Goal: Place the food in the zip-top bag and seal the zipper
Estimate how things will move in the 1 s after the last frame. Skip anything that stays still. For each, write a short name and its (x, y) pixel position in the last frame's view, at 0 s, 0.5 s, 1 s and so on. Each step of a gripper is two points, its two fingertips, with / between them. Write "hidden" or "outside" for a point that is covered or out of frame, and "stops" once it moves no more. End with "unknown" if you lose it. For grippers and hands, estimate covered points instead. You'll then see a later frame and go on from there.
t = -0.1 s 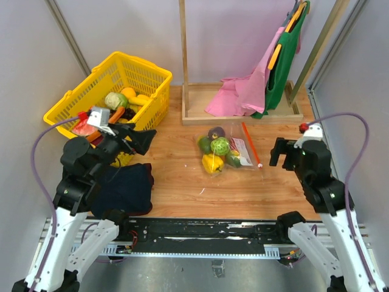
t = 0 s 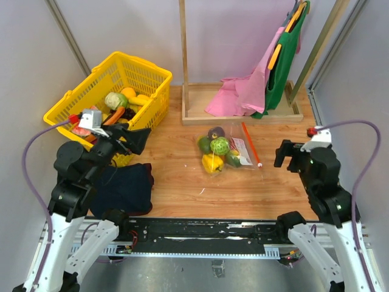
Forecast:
robot's left gripper: (130, 124)/(150, 127) (111, 133)/(133, 131) unknown
robot's right gripper: (277, 149)/(303, 151) (286, 155)/(312, 157) unknown

